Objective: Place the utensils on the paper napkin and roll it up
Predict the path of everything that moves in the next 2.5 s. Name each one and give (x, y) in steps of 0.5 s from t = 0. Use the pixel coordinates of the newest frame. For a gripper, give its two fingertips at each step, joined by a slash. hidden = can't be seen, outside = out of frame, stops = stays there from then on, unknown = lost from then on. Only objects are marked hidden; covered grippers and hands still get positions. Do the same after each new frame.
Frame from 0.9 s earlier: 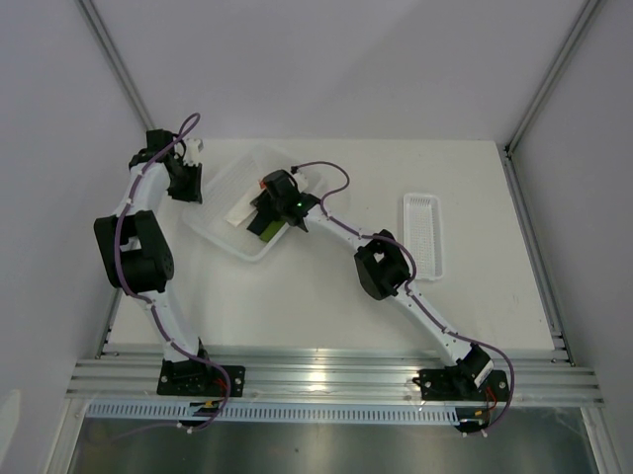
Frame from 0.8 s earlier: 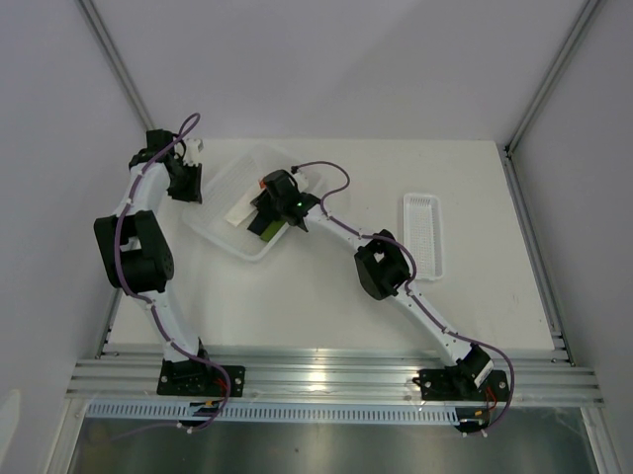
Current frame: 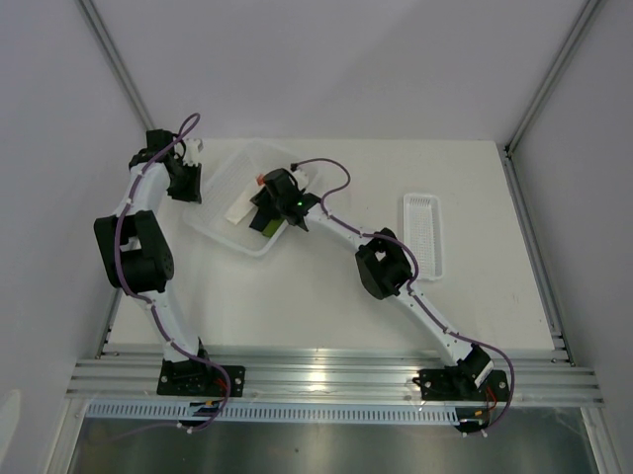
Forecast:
robot's left gripper: (195, 202)/(200, 202) (195, 202)/(199, 202) (194, 202)/(197, 202) (187, 196)/(192, 198) (170, 174)/(195, 184) (138, 178)/(172, 185)
robot's right gripper: (253, 201)/(260, 207) (246, 189)/(254, 195) (243, 177)/(252, 182) (257, 141)/(267, 146) (309, 114)/(336, 122) (472, 129)/(498, 149)

